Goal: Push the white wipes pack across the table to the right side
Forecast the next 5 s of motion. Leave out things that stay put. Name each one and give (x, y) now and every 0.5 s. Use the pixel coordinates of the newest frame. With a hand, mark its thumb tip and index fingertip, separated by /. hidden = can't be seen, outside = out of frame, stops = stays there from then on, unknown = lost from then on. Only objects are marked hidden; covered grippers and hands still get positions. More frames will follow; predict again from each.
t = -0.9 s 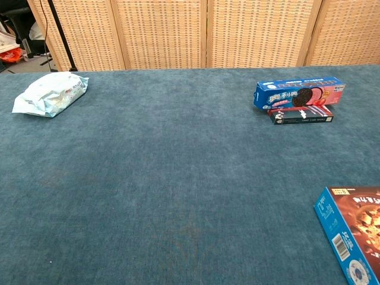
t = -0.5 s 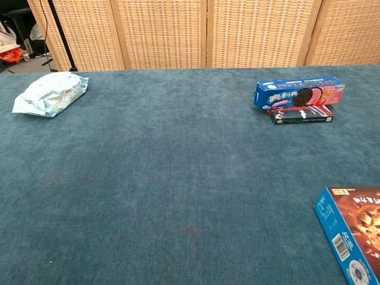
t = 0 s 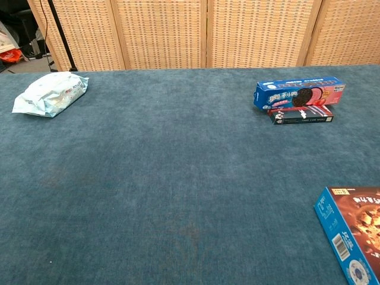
white wipes pack: (52, 94) (52, 94) (52, 94) (52, 94) (53, 94) (57, 96) (76, 99) (108, 101) (132, 105) (161, 113) (198, 132)
left robot hand: outside outside outside (24, 61)/(32, 59) (31, 70)/(39, 67) (40, 80)/(51, 76) (55, 78)/(73, 79) (79, 69)/(103, 71) (106, 73)/(130, 75) (136, 80)/(162, 82) (172, 93)/(201, 96)

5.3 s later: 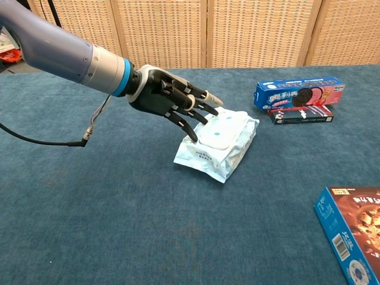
white wipes pack: (218, 143) (218, 143) (218, 143) (218, 143) (218, 143) (218, 143) (219, 143) (230, 144) (288, 148) (327, 153) (349, 153)
left robot hand: (191, 100)/(222, 104) (130, 75)/(152, 51) (78, 56)/(91, 7) outside outside outside outside outside outside outside outside
right robot hand: outside outside outside outside (268, 26)/(224, 41) (189, 72)/(166, 93) (181, 103)/(169, 123) (207, 121)/(201, 139) (262, 127)/(257, 148) (299, 142)/(294, 163) (322, 126)/(311, 150)

